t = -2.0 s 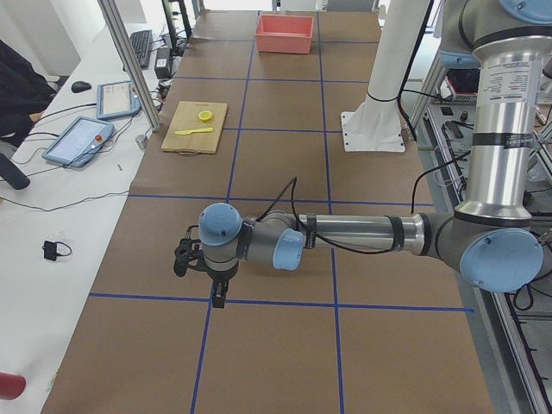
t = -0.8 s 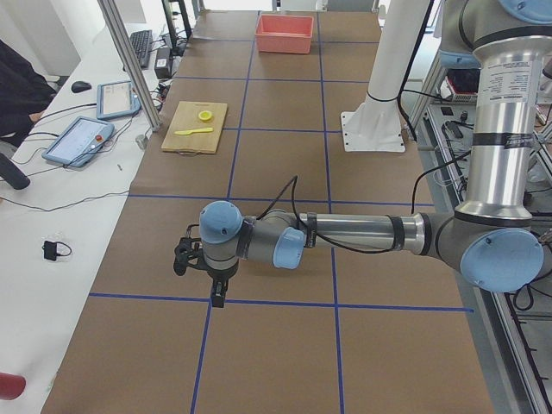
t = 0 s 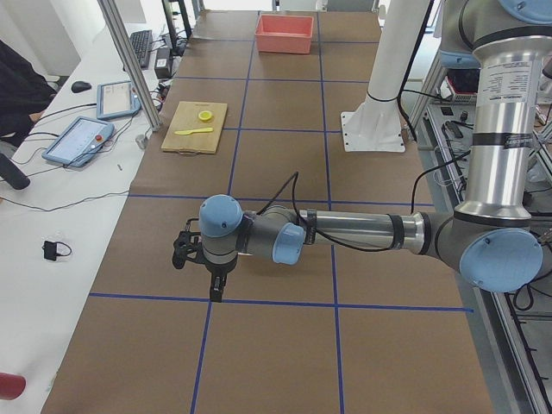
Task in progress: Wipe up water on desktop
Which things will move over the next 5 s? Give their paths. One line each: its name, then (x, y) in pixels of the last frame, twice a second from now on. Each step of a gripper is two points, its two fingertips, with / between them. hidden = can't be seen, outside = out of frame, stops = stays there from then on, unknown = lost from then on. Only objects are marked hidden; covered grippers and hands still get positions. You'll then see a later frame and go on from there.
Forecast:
dark grey cloth: hidden (245, 235) (245, 235) (245, 235) (245, 235) (244, 234) (243, 234) (242, 233) (241, 231) (229, 217) (216, 199)
robot's left gripper: (218, 295)/(224, 264) (214, 277)/(222, 248) (221, 258)/(224, 230) (228, 243)/(228, 217) (236, 237)/(236, 212) (238, 233)/(239, 213) (240, 231)/(240, 223) (242, 227)/(242, 223) (241, 225)/(241, 222) (235, 225)/(235, 224) (216, 197)/(215, 196)

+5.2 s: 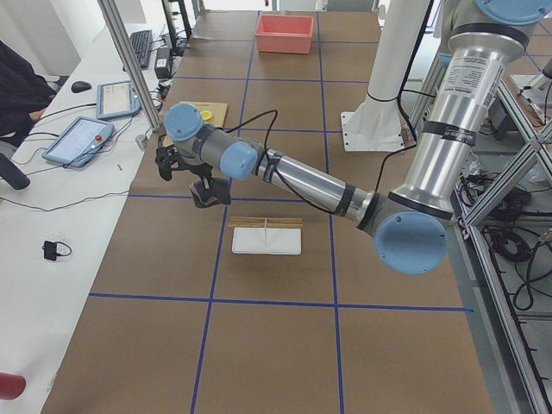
dark grey cloth: (210, 192) (210, 142) (219, 124) (229, 109) (239, 97) (249, 92) (260, 88) (259, 88) (258, 88) (256, 90) (255, 91)
robot's left gripper: (209, 180)/(209, 179) (206, 132)/(206, 131) (222, 111)/(221, 110) (227, 99)/(227, 99) (237, 87)/(237, 87) (249, 81)/(249, 81) (257, 79)/(257, 79) (258, 79)/(257, 79) (255, 79)/(254, 79) stops
robot's right gripper: (268, 7)/(267, 2) (259, 12)/(255, 8) (257, 33)/(248, 30) (265, 70)/(253, 65) (272, 84)/(259, 78) (272, 86)/(259, 79) (272, 86)/(259, 79) (272, 87)/(260, 80) stops

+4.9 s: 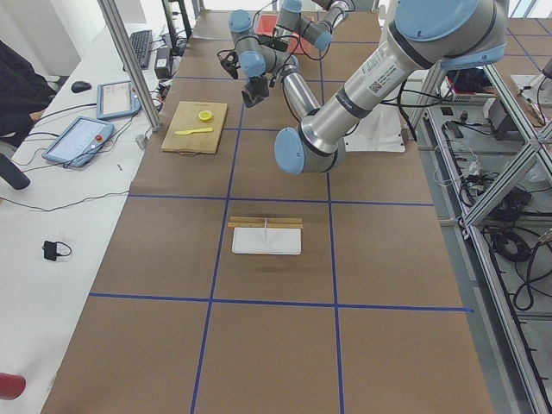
dark grey cloth: (254, 91) (256, 92) (258, 92) (260, 92) (260, 91) (260, 83) (258, 72) (255, 65) (258, 60) (272, 73) (283, 85)
robot's left gripper: (253, 82)/(253, 82) (256, 81)/(255, 80) (257, 81)/(256, 80) (256, 82)/(256, 81) (253, 82)/(252, 81) (249, 91)/(240, 74) (230, 119)/(226, 99) (217, 137)/(219, 118) (218, 163)/(219, 143) (216, 173)/(216, 153) (216, 175)/(215, 156)
robot's right gripper: (271, 87)/(262, 82) (271, 87)/(262, 82) (269, 86)/(264, 84) (268, 84)/(268, 84) (269, 84)/(269, 83) (269, 83)/(269, 83) (262, 74)/(262, 73) (259, 62)/(259, 62) (264, 55)/(264, 54) (276, 65)/(276, 65) (290, 82)/(289, 81)

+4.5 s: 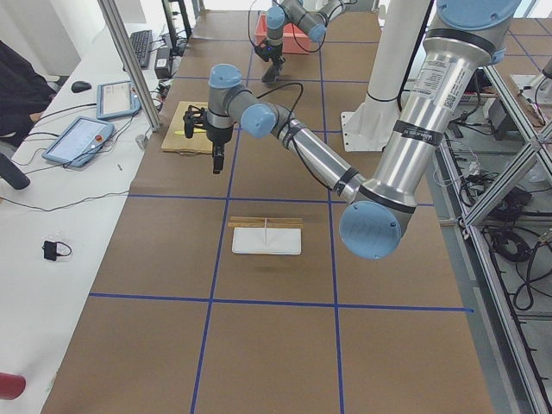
dark grey cloth: (272, 73) (283, 85) (293, 96) (289, 95) (281, 91) (267, 85) (279, 91) (293, 100) (301, 100) (293, 94) (281, 87)
robot's right gripper: (277, 66)/(276, 65) (290, 82)/(289, 82) (302, 98)/(302, 97) (300, 102)/(299, 102) (279, 95)/(279, 94) (268, 86)/(268, 85) (278, 91)/(277, 91) (297, 100)/(297, 99) (308, 100)/(308, 99) (299, 97)/(299, 97) (284, 89)/(284, 89)

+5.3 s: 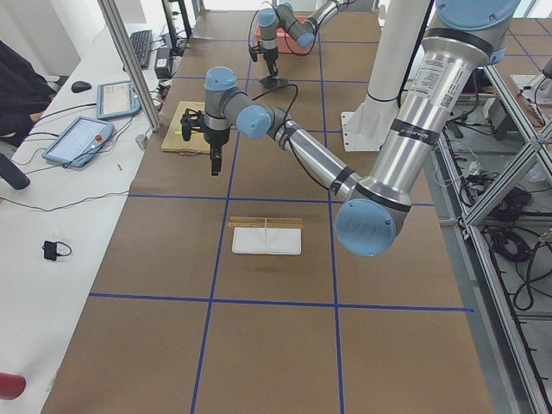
dark grey cloth: (273, 82) (265, 65) (256, 47) (252, 32) (264, 23) (271, 20) (273, 27) (275, 34) stops
robot's left gripper: (214, 175)/(214, 155) (215, 177)/(214, 157) (211, 181)/(212, 161) (201, 206)/(208, 186) (219, 258)/(230, 234) (227, 275)/(239, 250) (228, 280)/(239, 254) (226, 288)/(236, 260) (235, 300)/(241, 270) (238, 303)/(243, 272) (240, 306)/(244, 275)
robot's right gripper: (275, 81)/(275, 81) (264, 67)/(264, 67) (255, 42)/(255, 42) (256, 23)/(256, 23) (267, 12)/(266, 12) (279, 12)/(278, 11) (277, 10)/(275, 4) (274, 0)/outside (276, 5)/(276, 1) stops

